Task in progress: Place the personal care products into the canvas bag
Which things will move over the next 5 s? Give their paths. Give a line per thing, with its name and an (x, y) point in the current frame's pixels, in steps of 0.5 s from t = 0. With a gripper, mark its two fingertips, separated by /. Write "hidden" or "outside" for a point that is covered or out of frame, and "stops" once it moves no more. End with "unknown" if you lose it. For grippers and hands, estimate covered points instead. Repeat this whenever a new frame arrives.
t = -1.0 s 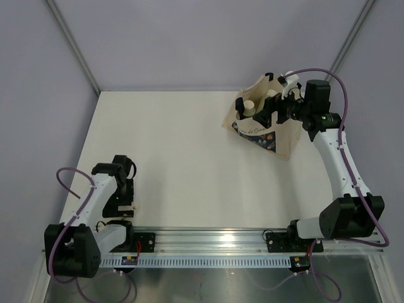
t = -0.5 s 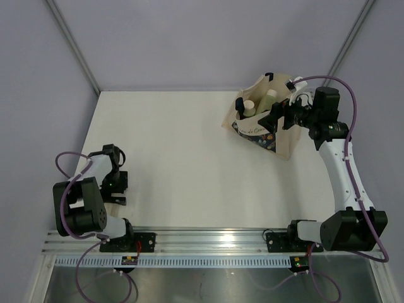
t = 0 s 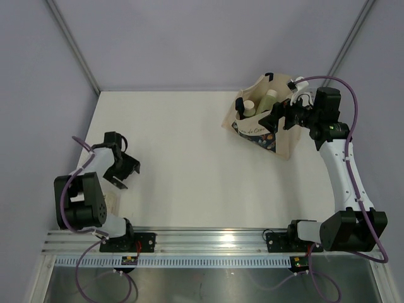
cream bottle with lettering: (112, 207) (112, 207) (118, 208) (132, 211) (136, 212) (136, 212) (137, 212) (135, 205) (147, 180) (172, 159) (204, 155)
robot's left gripper: (126, 187)/(137, 173) (99, 197)/(114, 180) (106, 208)/(121, 192) (134, 198)/(141, 192) (132, 177)/(147, 163) (145, 207)/(146, 184) (136, 213)/(139, 191) (136, 219)/(141, 200) (144, 184)/(155, 174) (171, 165)/(180, 159) (210, 164)/(215, 164)
robot's right gripper: (259, 121)/(275, 111) (259, 121)/(275, 111) (260, 119)/(276, 110) (264, 117)/(280, 109) (259, 134)/(269, 120) (258, 136)/(266, 123) (257, 136)/(266, 123) (257, 137)/(265, 123) (257, 139)/(265, 126) (258, 146)/(266, 132) (227, 154)/(235, 146)

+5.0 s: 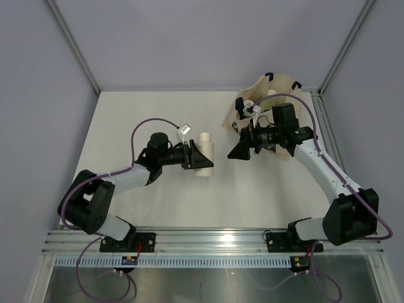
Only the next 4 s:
cream bottle with lettering: (204, 155) (216, 155) (220, 154) (228, 144) (249, 104) (257, 96) (255, 107) (252, 111) (252, 112)
robot's left gripper: (208, 163)/(213, 163) (224, 165)/(228, 166) (224, 159)/(230, 161) (219, 151)/(227, 156) (193, 148)/(207, 159) (156, 153)/(175, 159) (153, 158)/(173, 162) (152, 159)/(172, 162) (150, 160)/(170, 161)
robot's right gripper: (228, 156)/(236, 147) (205, 150)/(213, 148) (205, 148)/(210, 147) (210, 144)/(214, 144) (230, 96)/(238, 97) (256, 80)/(272, 81) (243, 101)/(260, 92) (264, 91)/(284, 82) (281, 105)/(305, 104)

